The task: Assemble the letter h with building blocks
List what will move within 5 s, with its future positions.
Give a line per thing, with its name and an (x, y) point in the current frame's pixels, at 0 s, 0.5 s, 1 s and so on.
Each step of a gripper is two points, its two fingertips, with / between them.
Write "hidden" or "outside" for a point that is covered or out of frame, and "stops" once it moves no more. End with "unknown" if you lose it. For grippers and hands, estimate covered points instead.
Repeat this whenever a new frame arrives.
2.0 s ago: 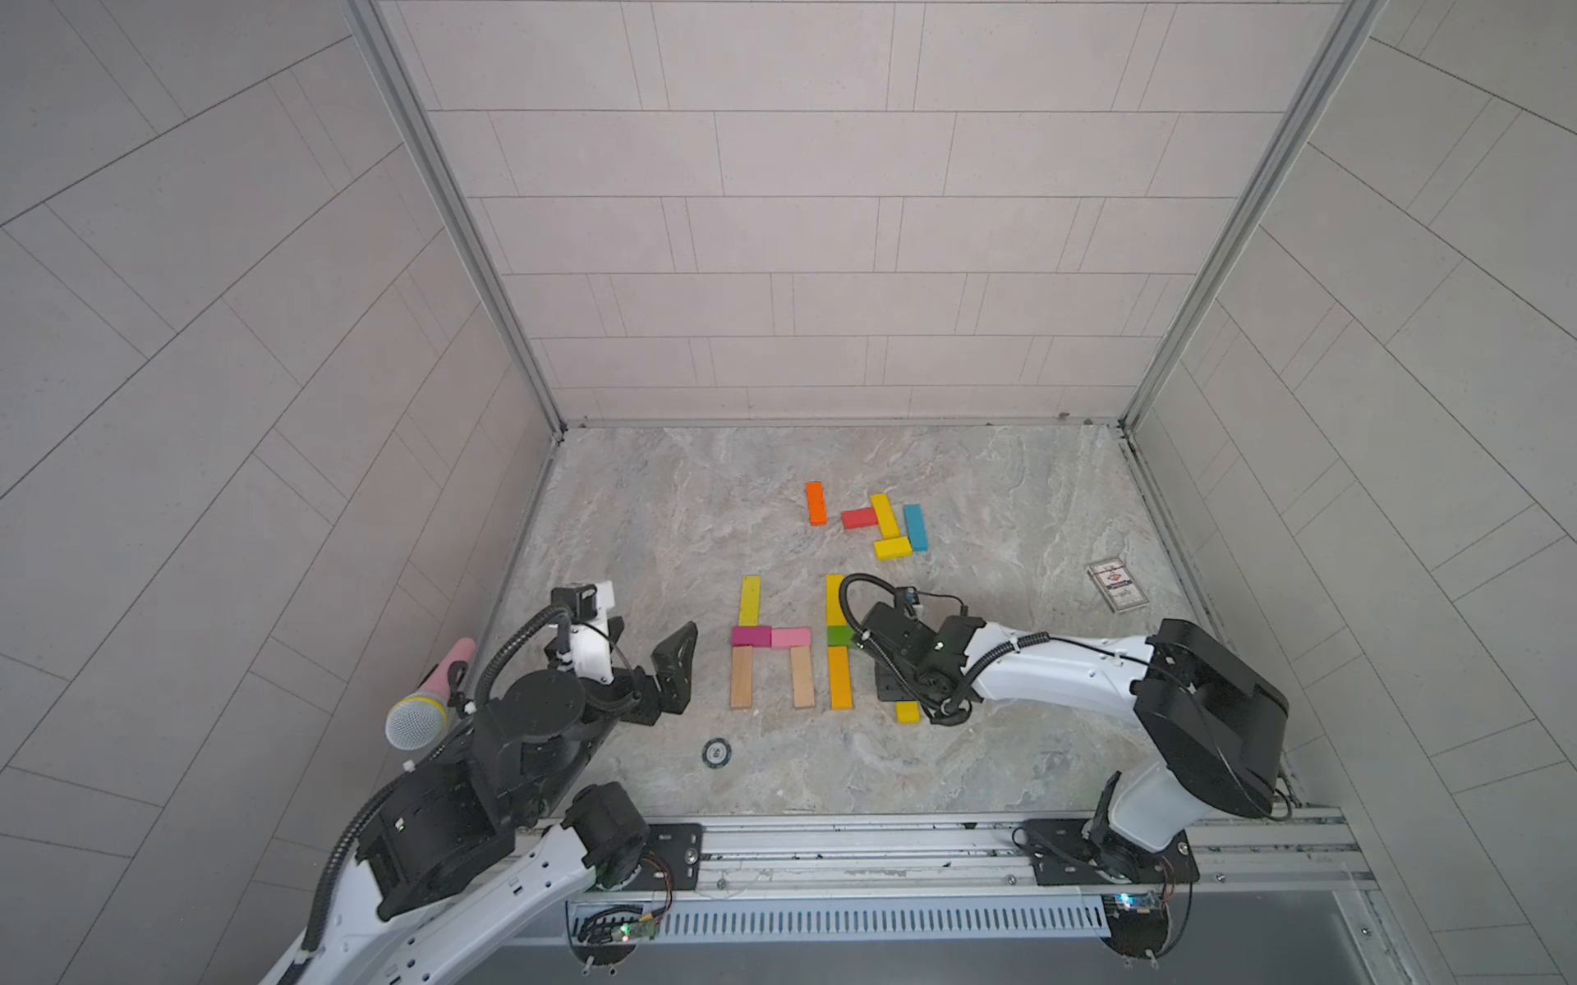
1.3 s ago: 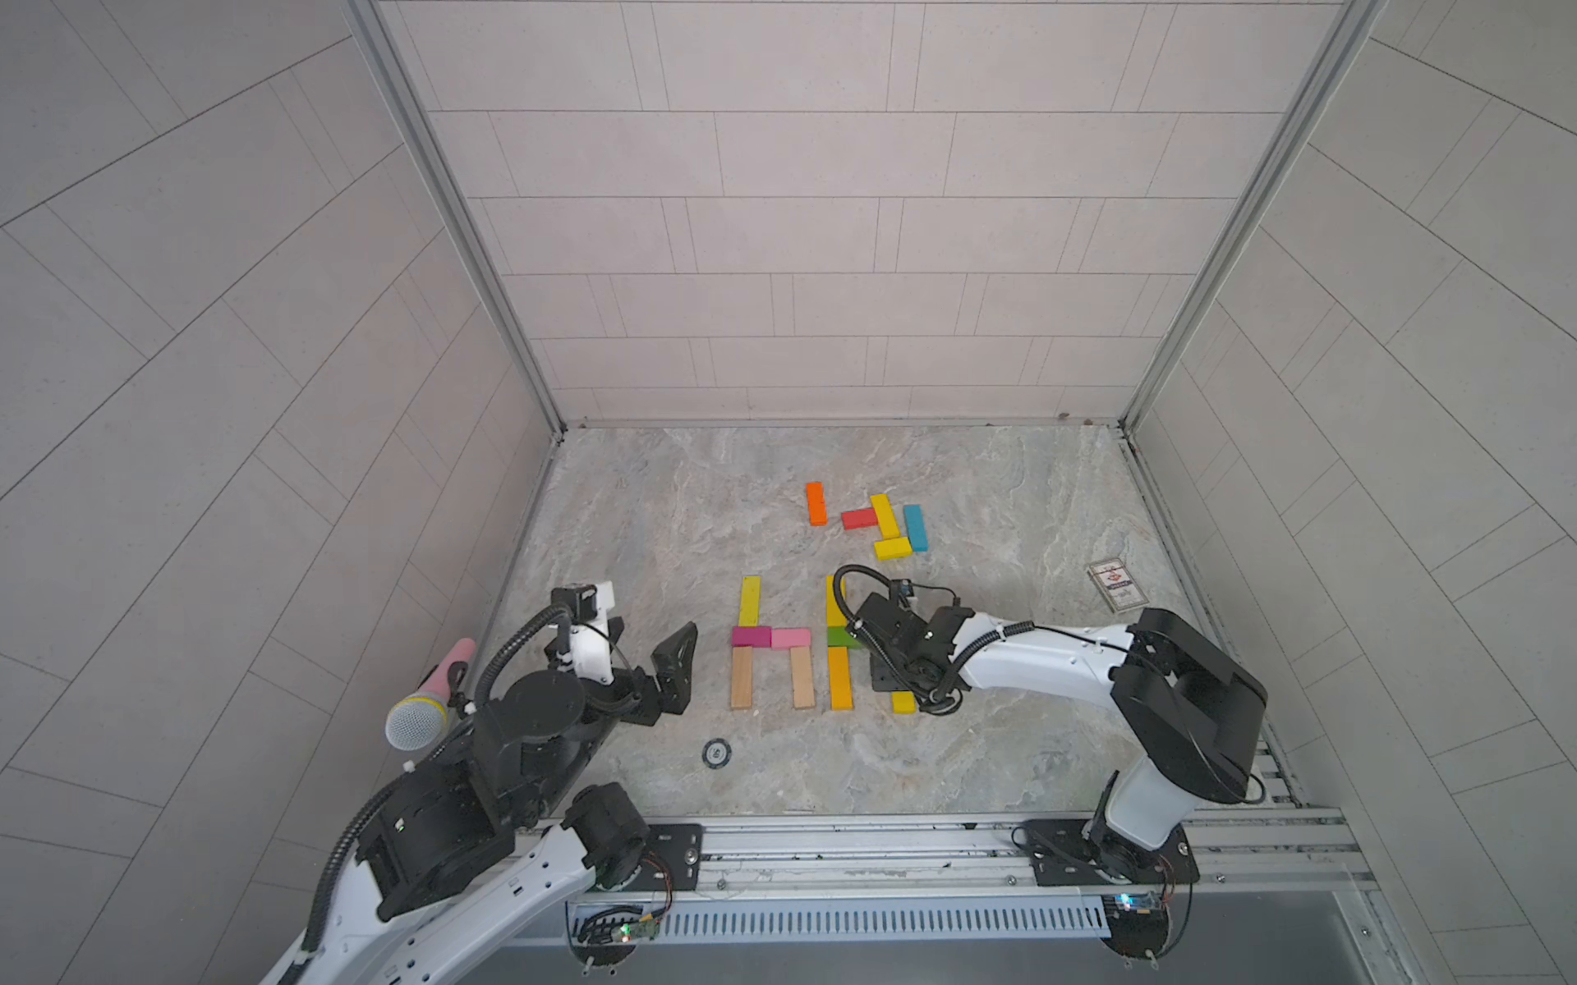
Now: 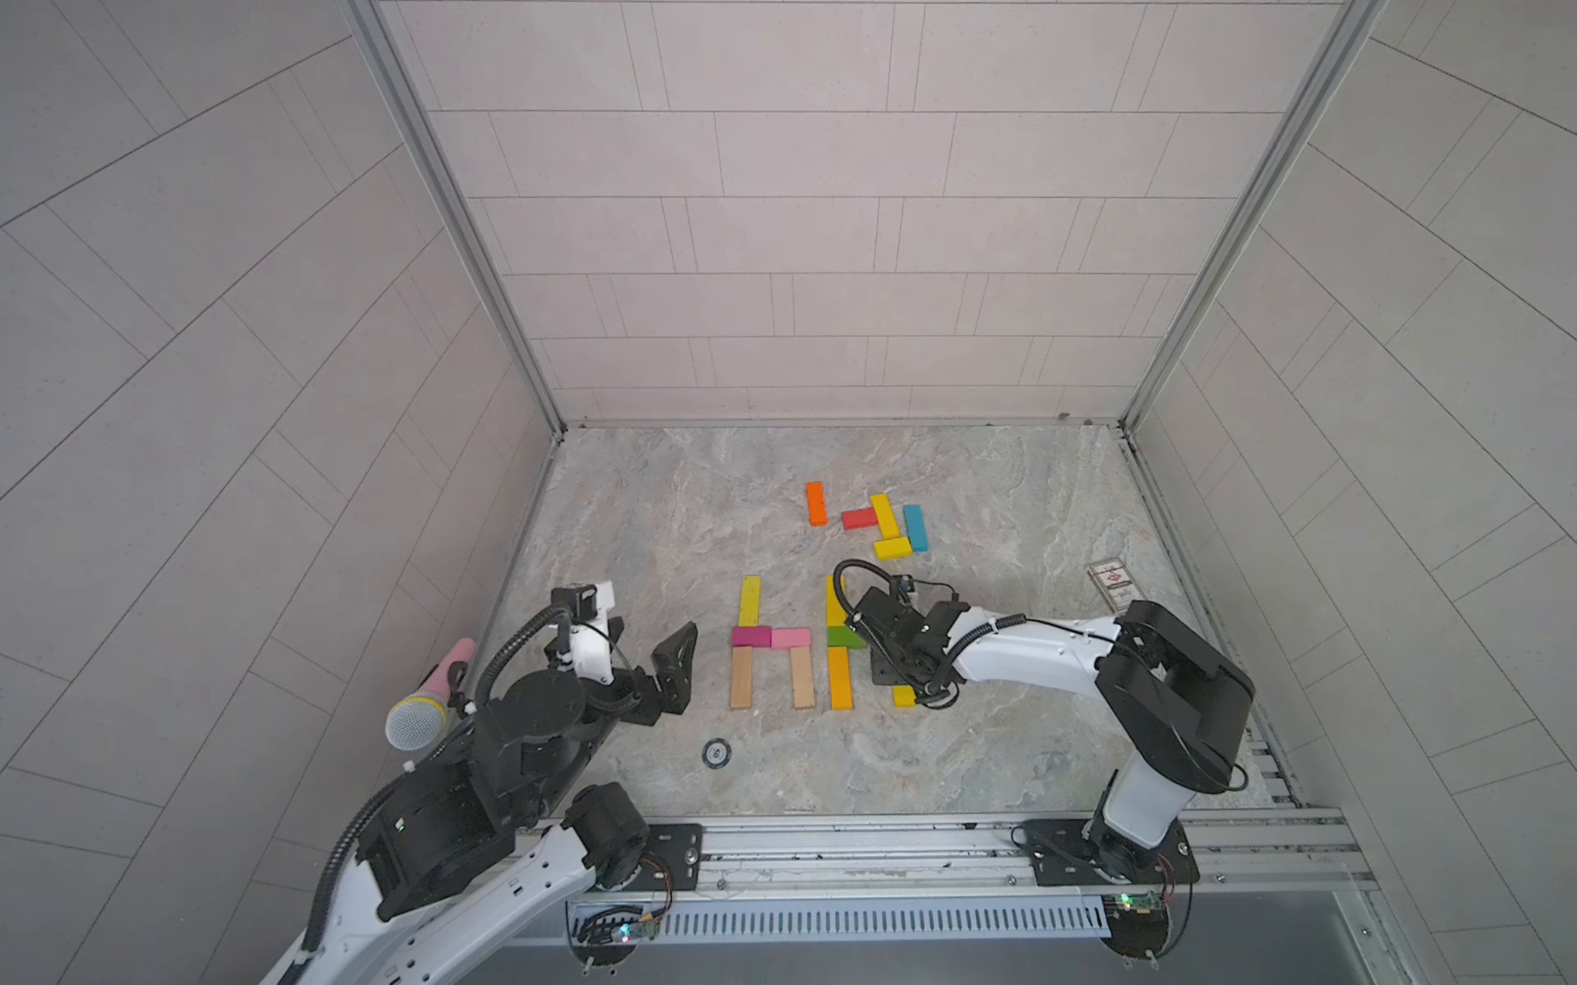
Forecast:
teal block: (917, 527) (917, 527) hidden hidden (917, 527) (917, 527) (924, 528) (935, 546) (937, 588) stops
right gripper: (882, 677)/(917, 677) (880, 675)/(917, 675) (884, 632)/(921, 634) (889, 588)/(925, 590) (898, 546)/(931, 547) (902, 528)/(931, 528) (909, 530)/(936, 530) (920, 550)/(947, 550) (922, 593)/(950, 593) stops

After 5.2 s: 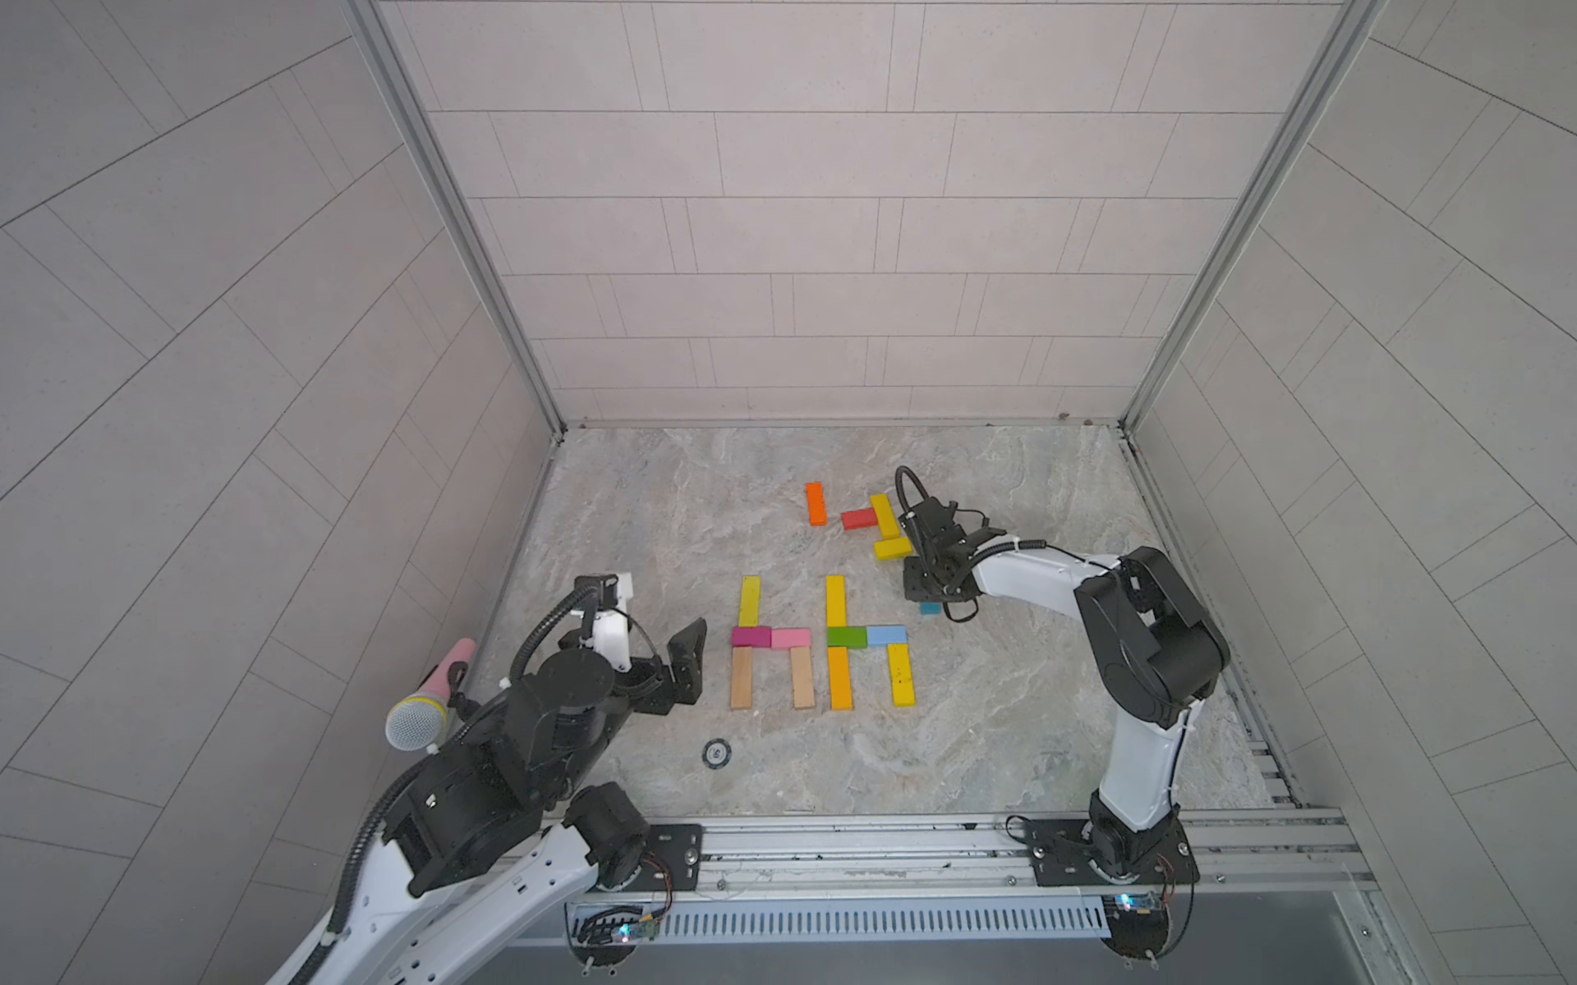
left gripper: (702, 618)/(700, 635) (702, 618)/(700, 635) (702, 618)/(700, 635) (702, 618)/(700, 635) (702, 618)/(700, 635) (704, 618)/(700, 635) (706, 620)/(703, 635) (715, 622)/(712, 637) (727, 624)/(723, 640) (742, 629)/(737, 646) (767, 645)/(761, 661)
right gripper: (912, 593)/(939, 593) (914, 593)/(941, 593) (912, 589)/(946, 589) (865, 537)/(879, 558) (839, 515)/(841, 546) (839, 517)/(842, 543) (837, 512)/(840, 535) (849, 513)/(852, 536) (873, 518)/(876, 543) (895, 532)/(898, 559) (913, 584)/(915, 610)

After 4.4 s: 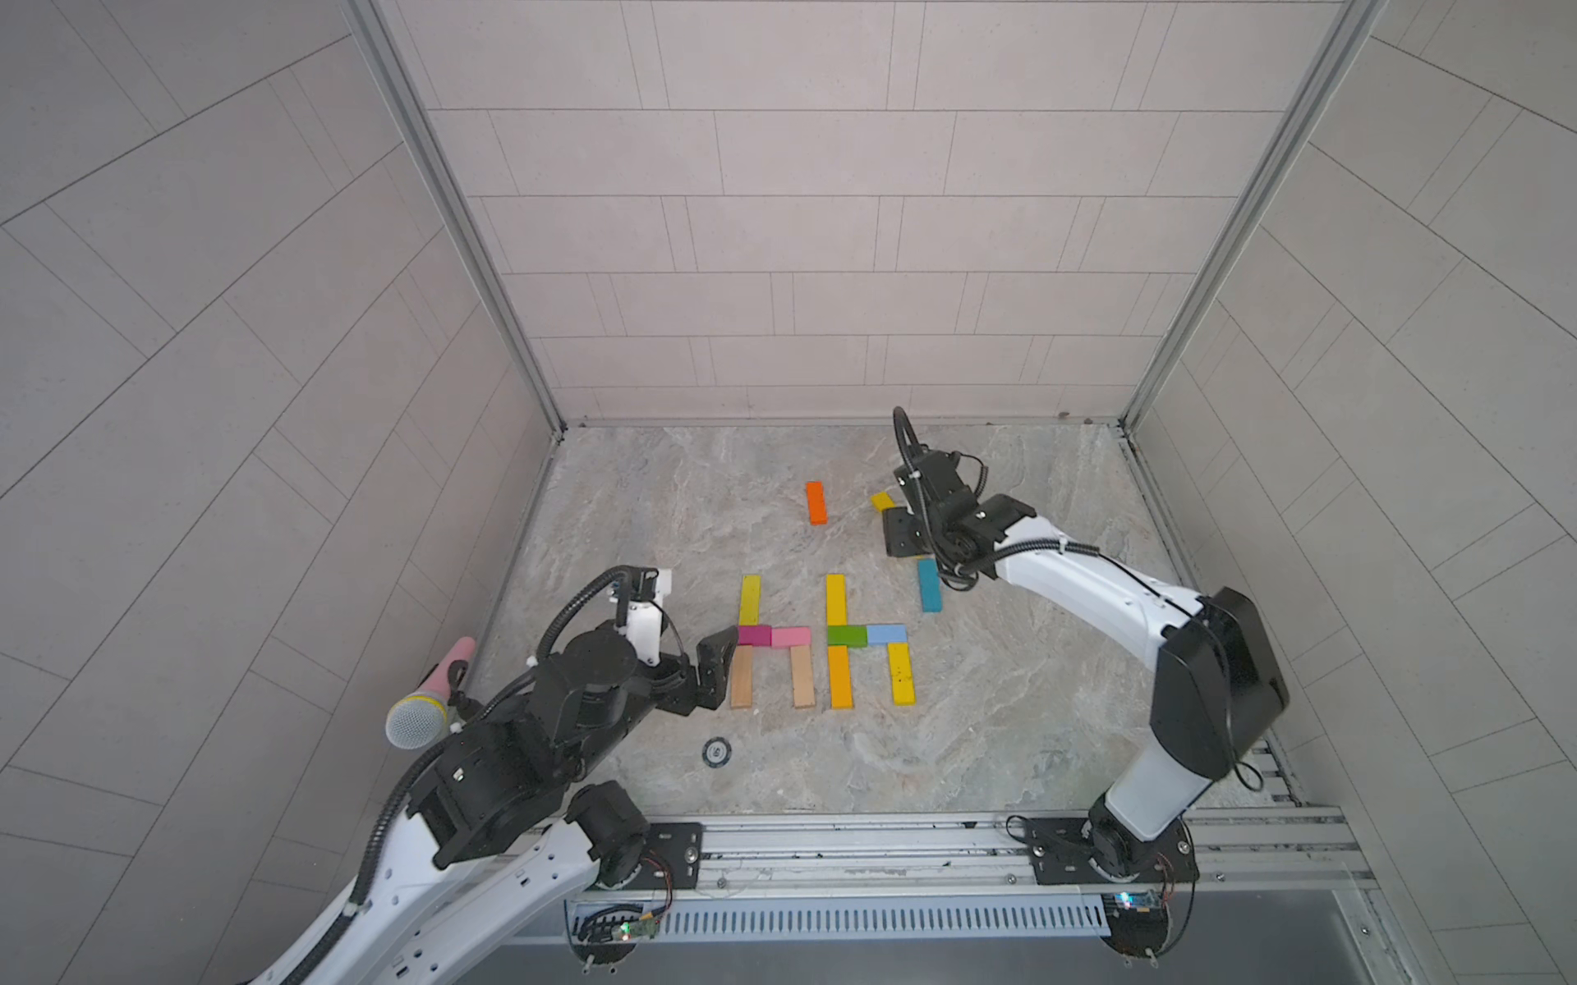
left gripper: (737, 625)/(732, 643) (762, 642)/(756, 658) (788, 658)/(780, 673) stops
right gripper: (892, 522)/(894, 549) (909, 574)/(912, 600) (927, 626)/(929, 651) (928, 628)/(931, 653) (927, 622)/(930, 646) (926, 616)/(929, 640) (925, 607)/(926, 635) (897, 559)/(900, 589) (882, 528)/(884, 558) (874, 526)/(877, 556) (867, 526)/(869, 554)

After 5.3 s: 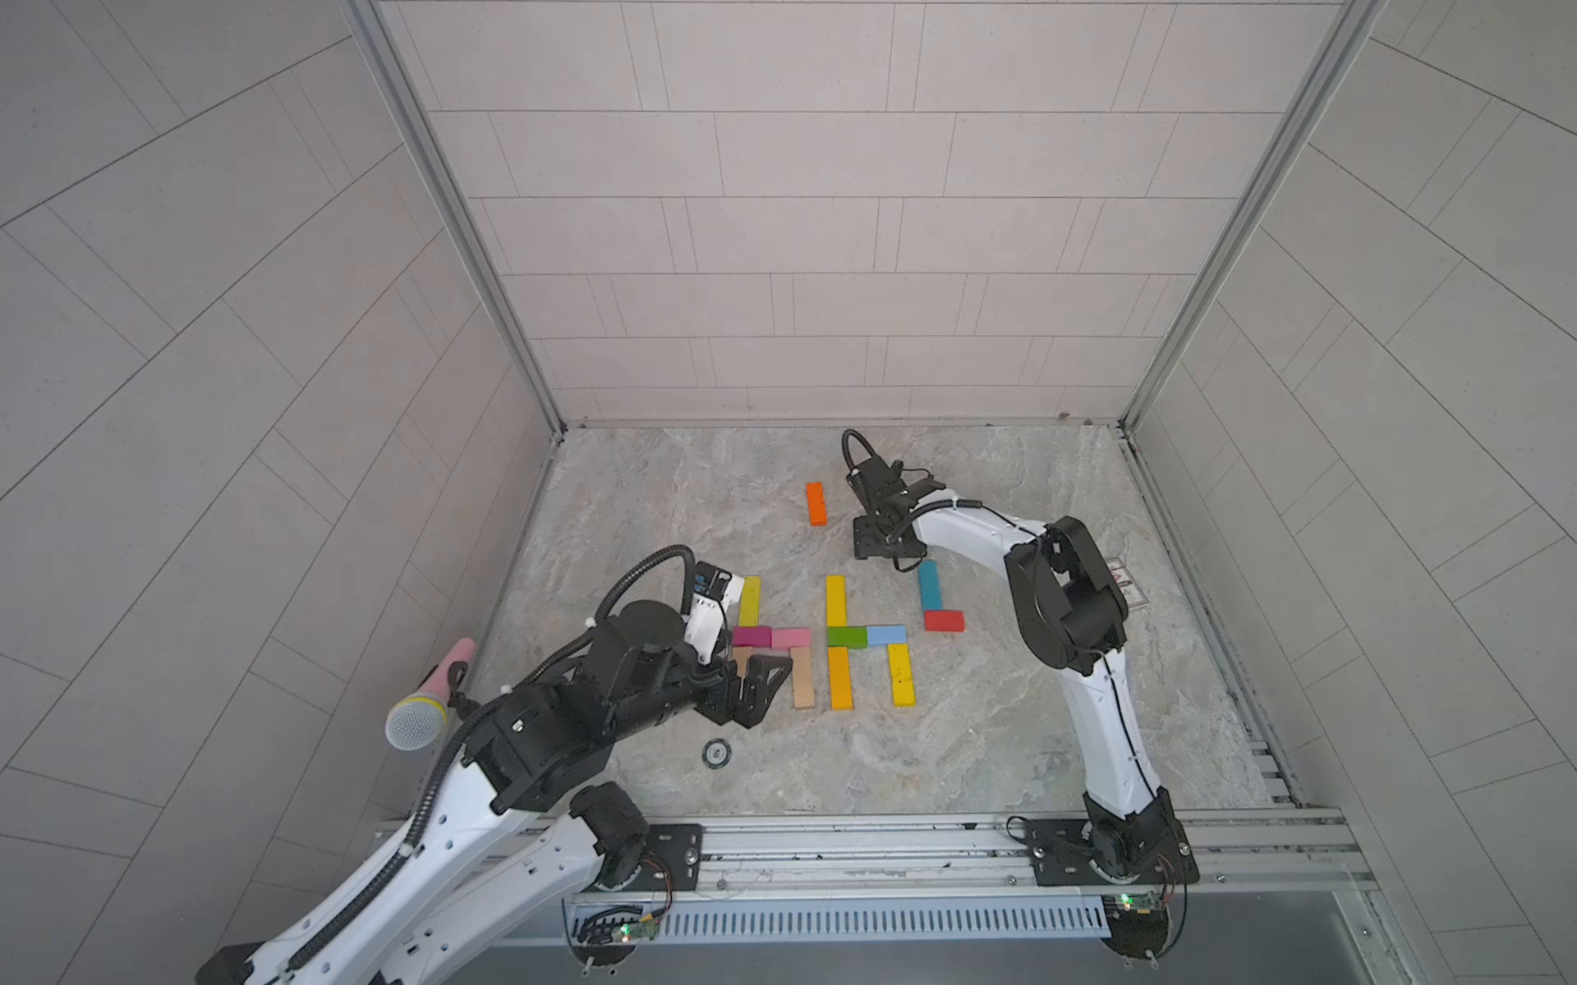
right gripper: (862, 529)/(865, 554) (865, 529)/(867, 552) (901, 549)/(904, 572) (960, 593)/(962, 618) (987, 610)/(989, 634) (982, 608)/(985, 632) (978, 607)/(981, 629) (976, 598)/(978, 623) (977, 588)/(979, 614) stops

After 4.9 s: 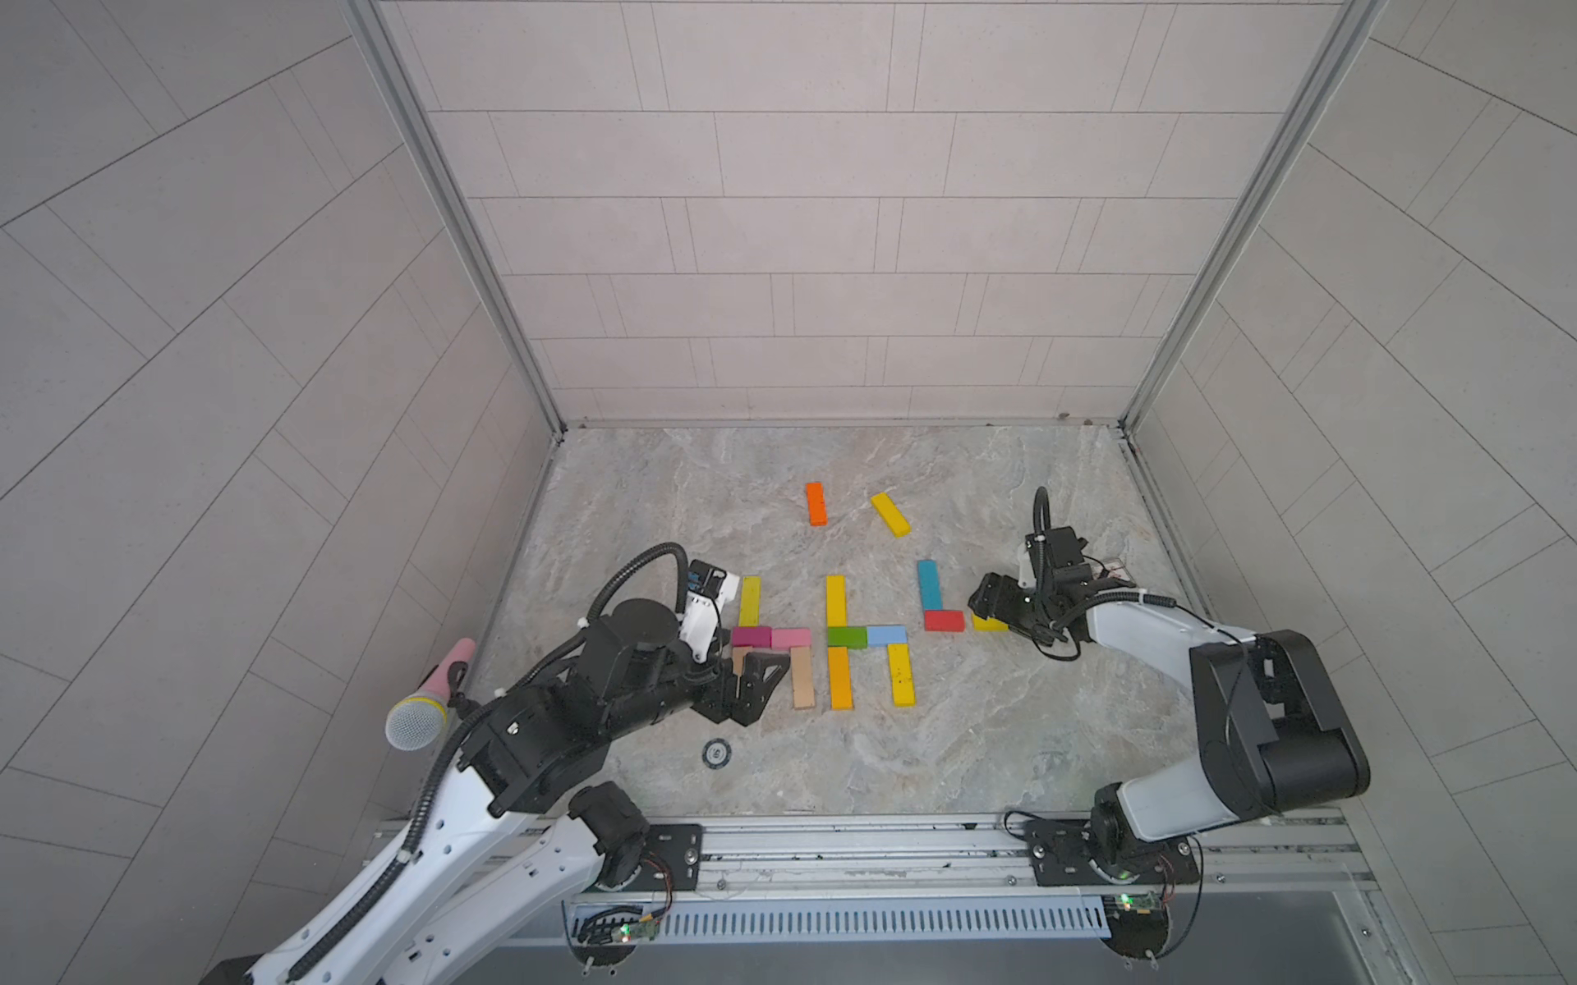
right gripper: (973, 596)/(973, 611) (970, 593)/(970, 608) (967, 593)/(967, 608) (963, 593)/(963, 608) (961, 593)/(961, 608) (955, 589)/(956, 604) (926, 565)/(930, 585) (898, 542)/(905, 565) (867, 517)/(877, 542) (874, 525)/(898, 517) (872, 527)/(897, 514)

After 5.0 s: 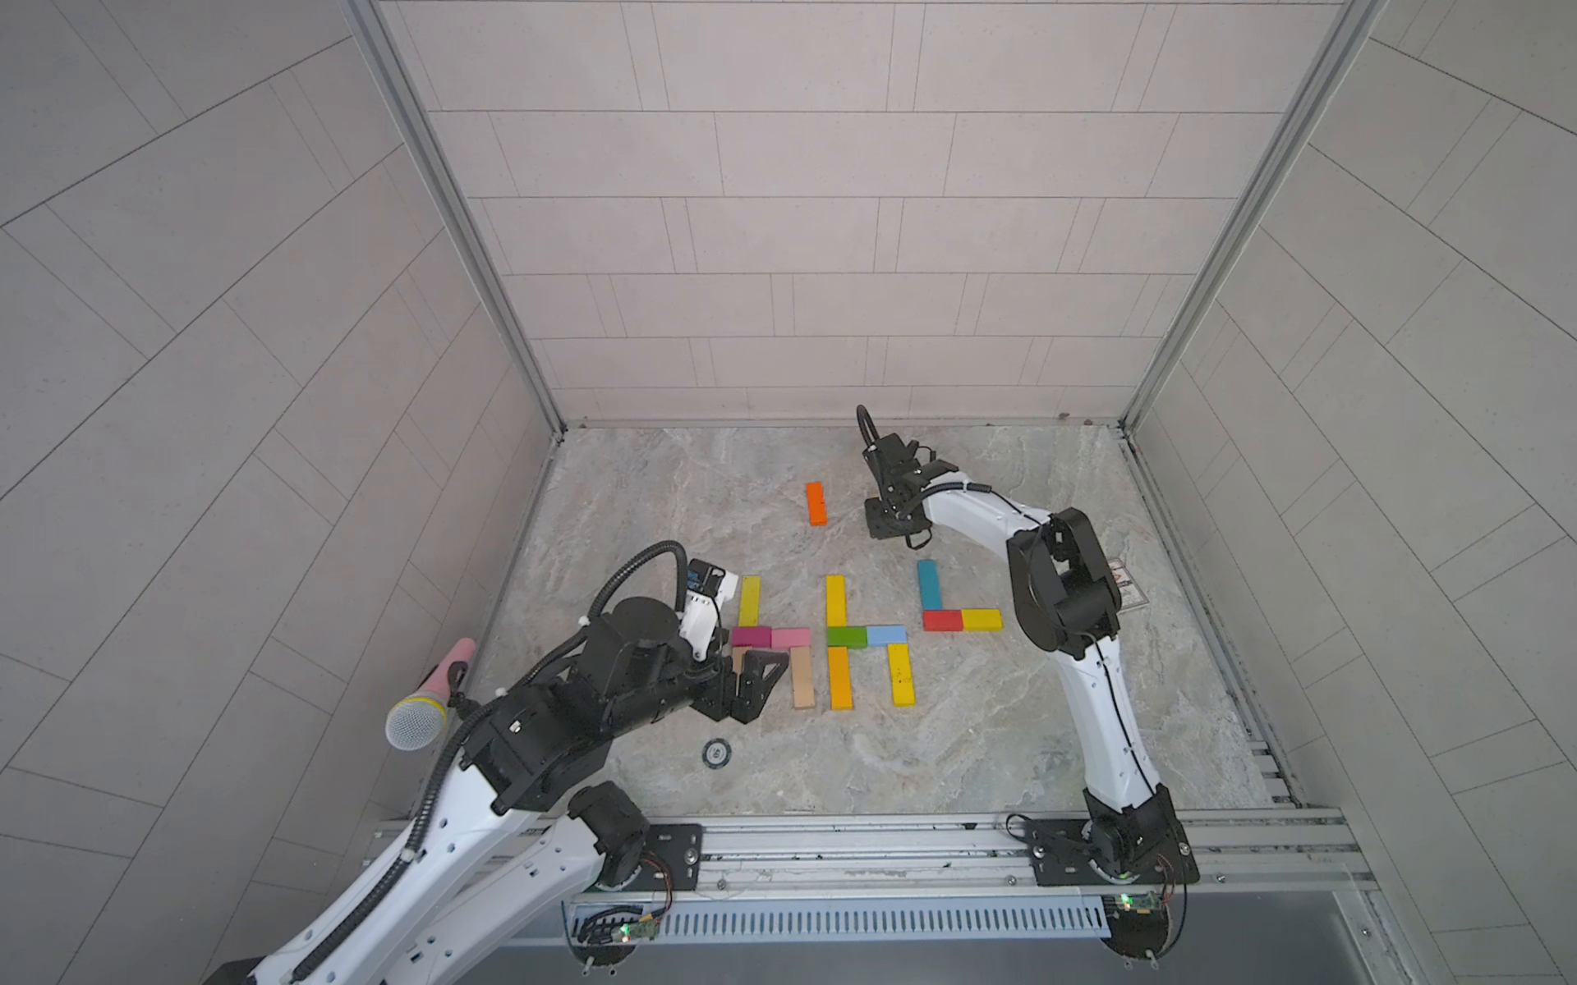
long yellow block: hidden (892, 524) (933, 583) (949, 651) (946, 671) (944, 667) hidden hidden hidden (941, 662) (941, 662)
right gripper: (872, 527)/(897, 515) (880, 539)/(905, 529) (924, 607)/(951, 600) (942, 680)/(969, 672) (936, 701)/(963, 693) (933, 696)/(960, 688) (928, 691)/(956, 684) (926, 689)/(956, 682) (923, 688)/(949, 686) (910, 683)/(921, 700) (903, 688)/(911, 708)

